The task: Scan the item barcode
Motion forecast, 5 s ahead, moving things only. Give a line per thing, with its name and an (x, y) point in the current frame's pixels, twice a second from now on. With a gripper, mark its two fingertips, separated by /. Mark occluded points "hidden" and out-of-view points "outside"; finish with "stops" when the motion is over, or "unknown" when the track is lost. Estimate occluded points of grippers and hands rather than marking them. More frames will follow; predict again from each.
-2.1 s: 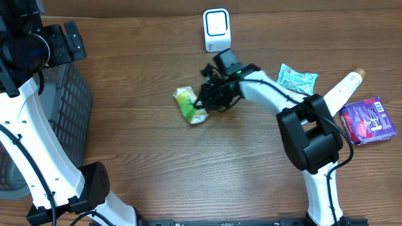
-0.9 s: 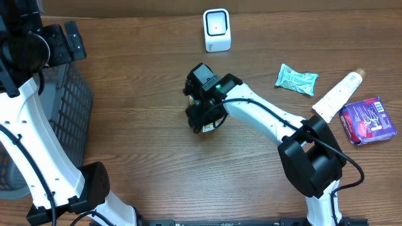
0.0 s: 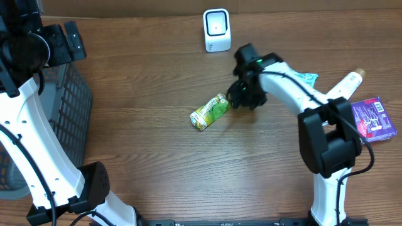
green snack packet: (210, 112) (215, 113) (220, 114) (224, 114) (225, 113) (225, 113) (224, 99) (226, 64) (221, 54) (219, 51) hidden
robot's right gripper: (233, 105)/(247, 104) (212, 91)/(226, 90) (174, 109)/(189, 107) (201, 114)/(217, 109) (231, 114)/(248, 104) (223, 125)/(238, 114) (230, 122)/(232, 120) (229, 80)/(229, 80) (225, 68)/(225, 68) (216, 43)/(218, 43) (239, 16)/(241, 15)

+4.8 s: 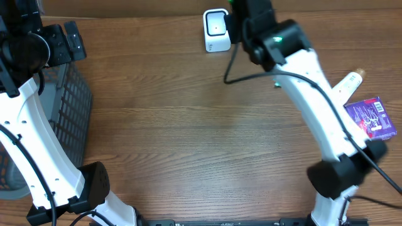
green snack packet: hidden (219, 10) (230, 12) (231, 14) (227, 15) (194, 34) (255, 38) (295, 80) (311, 96) stops
teal packet: (296, 80) (296, 80) (296, 80) (296, 80) (296, 80) (296, 80) (295, 79) (290, 76) (287, 73) stops
robot's right gripper: (244, 12)/(246, 11) (231, 24)/(231, 23) (246, 26)/(247, 25) (242, 23)/(242, 22) (239, 24)/(239, 24) (221, 50)/(222, 49) (304, 60)/(305, 60) (315, 90)/(316, 91) (302, 80)/(330, 95) (294, 70)/(329, 78) (298, 60)/(338, 60)

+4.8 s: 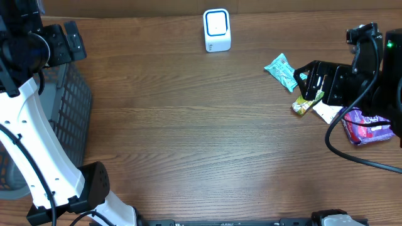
robot's left gripper: (34, 52)/(78, 41) (34, 52)/(78, 41) (34, 52)/(78, 41) (34, 52)/(78, 41) (34, 52)/(78, 41) (45, 65)/(86, 54) (62, 91)/(107, 89) (100, 127)/(137, 126) (106, 134)/(141, 134) stops
robot's right gripper: (296, 74)/(334, 77) (300, 54)/(343, 41) (294, 120)/(330, 110) (288, 132)/(321, 124) stops

